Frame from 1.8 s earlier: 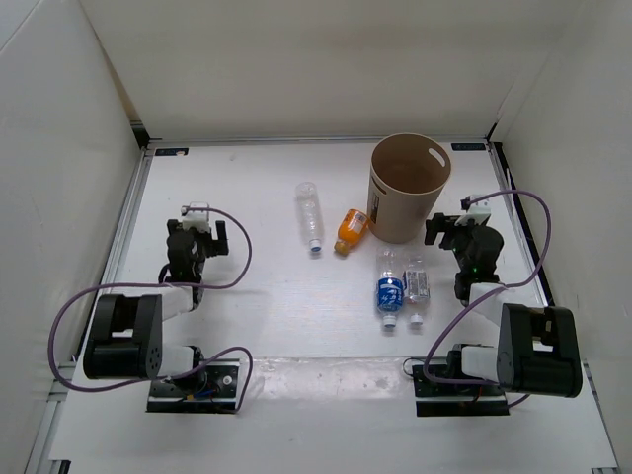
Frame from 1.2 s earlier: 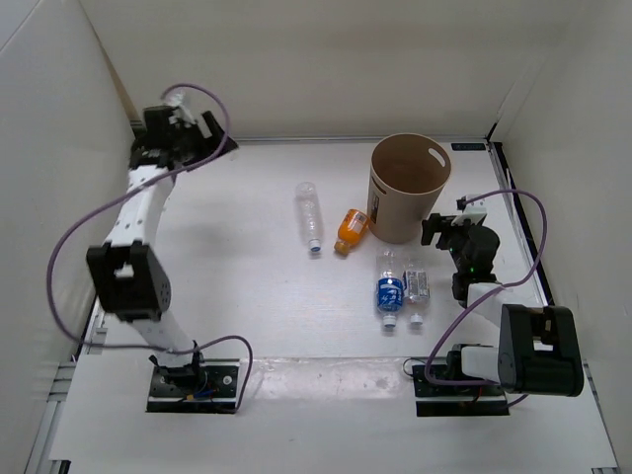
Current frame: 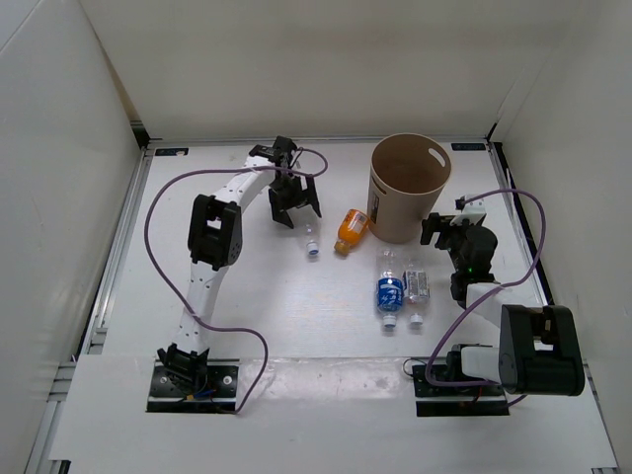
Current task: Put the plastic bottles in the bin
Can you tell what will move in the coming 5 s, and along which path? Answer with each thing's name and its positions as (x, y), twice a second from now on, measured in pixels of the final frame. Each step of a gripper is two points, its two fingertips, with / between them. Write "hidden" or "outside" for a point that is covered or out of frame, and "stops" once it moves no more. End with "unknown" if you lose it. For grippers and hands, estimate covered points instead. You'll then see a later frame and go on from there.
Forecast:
clear unlabelled bottle: (307, 220) (302, 217) (304, 152) (343, 98) (384, 145) (403, 182) (397, 185) stops
robot's left gripper: (294, 227)/(320, 217) (299, 226)/(313, 221) (300, 150)/(313, 142) (343, 101)/(352, 94) (403, 120)/(417, 120) (398, 135)/(422, 137) (376, 137)/(400, 141) (313, 124)/(344, 134) (321, 208)/(347, 209) (337, 209)/(361, 212) (340, 215)/(364, 220)

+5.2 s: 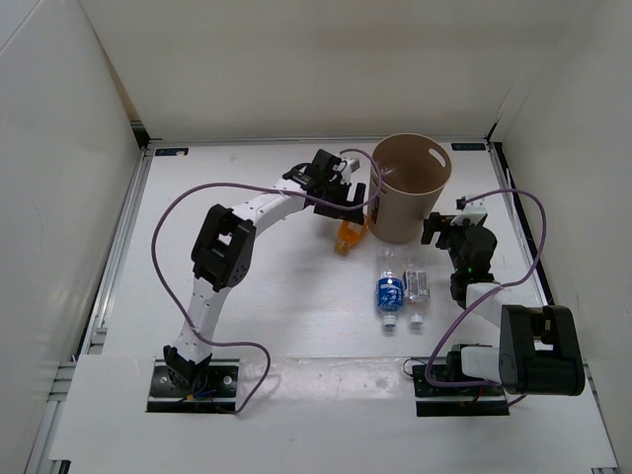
orange bottle: (351, 231) (351, 231) (351, 231) (344, 231) (315, 213) (304, 144) (386, 128) (413, 159) (410, 177) hidden hidden
robot's left gripper: (338, 217)/(363, 223) (338, 222)/(361, 228) (343, 229)/(367, 233) (337, 232)/(357, 236) (307, 211)/(328, 216) (292, 126)/(315, 125) (378, 108)/(398, 109) (406, 153)/(426, 156) (402, 155)/(426, 160) (375, 119)/(403, 124) (261, 184)/(293, 182)
robot's right gripper: (427, 219)/(458, 219) (428, 219)/(458, 219) (428, 219)/(458, 219) (428, 219)/(458, 219) (427, 219)/(457, 219) (426, 219)/(457, 219) (428, 219)/(459, 219) (429, 218)/(460, 220) (430, 218)/(461, 220) (430, 218)/(461, 220) (448, 205)/(482, 209)

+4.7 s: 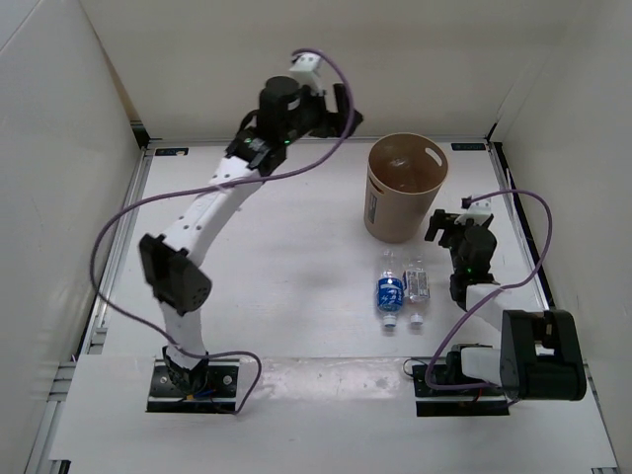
clear bottle with white label: (416, 288) (416, 288) (416, 288) (418, 288) (418, 288) (419, 288) (422, 288) (434, 285) (454, 269) (467, 222) (483, 130)
robot's left gripper: (331, 112)/(362, 116) (246, 223)/(277, 220) (236, 243)/(267, 242) (222, 251)/(254, 250) (210, 260)/(242, 259) (207, 263)/(239, 260) (210, 266)/(242, 263) (213, 269)/(244, 266) (216, 266)/(247, 263) (222, 262)/(253, 259) (224, 260)/(254, 258)
robot's right gripper: (433, 216)/(464, 219) (434, 213)/(469, 206) (420, 256)/(449, 250) (411, 272)/(438, 270) (409, 278)/(437, 279) (409, 281)/(436, 283) (408, 282)/(435, 285) (423, 281)/(443, 286) (440, 272)/(459, 278) (458, 225)/(477, 235) (478, 127)/(500, 136)

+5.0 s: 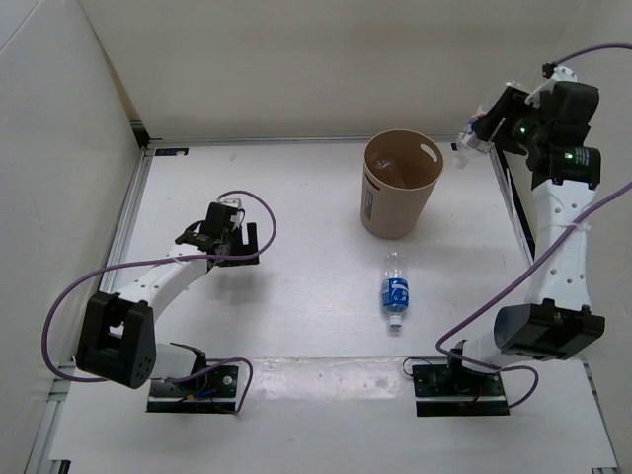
clear bottle with white label: (484, 126) (428, 109) (416, 126) (396, 176) (391, 187) (391, 187) (391, 187) (391, 187) (390, 186) (383, 182) (381, 182)
clear bottle with blue label: (395, 287) (400, 287) (396, 287) (394, 287) (399, 287) (399, 287) (395, 287) (396, 287) (388, 288) (375, 288) (361, 293)
robot's left gripper: (224, 260)/(255, 258) (224, 260)/(255, 258) (222, 264)/(253, 261) (219, 264)/(251, 262) (218, 265)/(250, 263) (221, 269)/(252, 268) (217, 274)/(249, 275) (214, 276)/(246, 278) stops
robot's right gripper: (474, 124)/(496, 132) (410, 115)/(432, 115) (405, 122)/(434, 120) (434, 97)/(474, 95) (479, 184)/(512, 199) (435, 234)/(461, 248) (415, 258)/(439, 271) (394, 272)/(417, 282) (383, 281)/(405, 286) (371, 282)/(387, 282) (357, 295)/(374, 290)

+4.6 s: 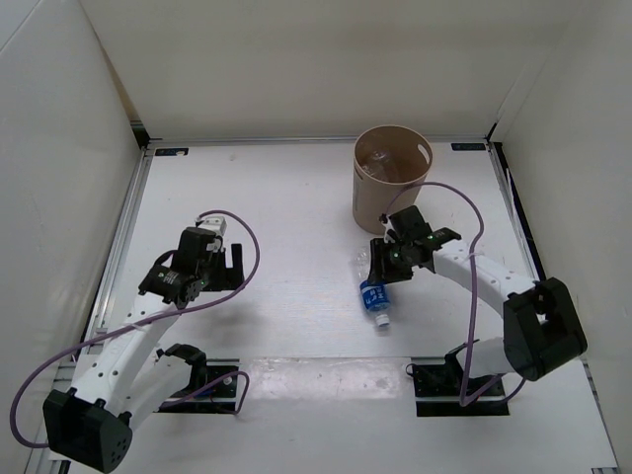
clear bottle with blue label: (372, 288) (359, 294) (346, 299) (337, 261) (348, 188) (412, 75) (408, 122) (402, 173) stops
robot's left gripper: (209, 278)/(242, 278) (210, 280)/(243, 280) (210, 279)/(243, 279) (209, 277)/(242, 277) (201, 277)/(235, 276) (199, 279)/(233, 276) (200, 284)/(234, 281) (201, 284)/(234, 281) (202, 280)/(235, 278) (205, 279)/(238, 277) (197, 259)/(231, 256)
robot's right gripper: (369, 282)/(383, 281) (355, 299)/(373, 292) (342, 306)/(360, 297) (327, 307)/(339, 290) (347, 193)/(367, 178) (399, 89)/(425, 84) (402, 109)/(426, 106) (402, 105)/(434, 100) (405, 131)/(438, 125) (402, 191)/(435, 180) (420, 234)/(454, 228)

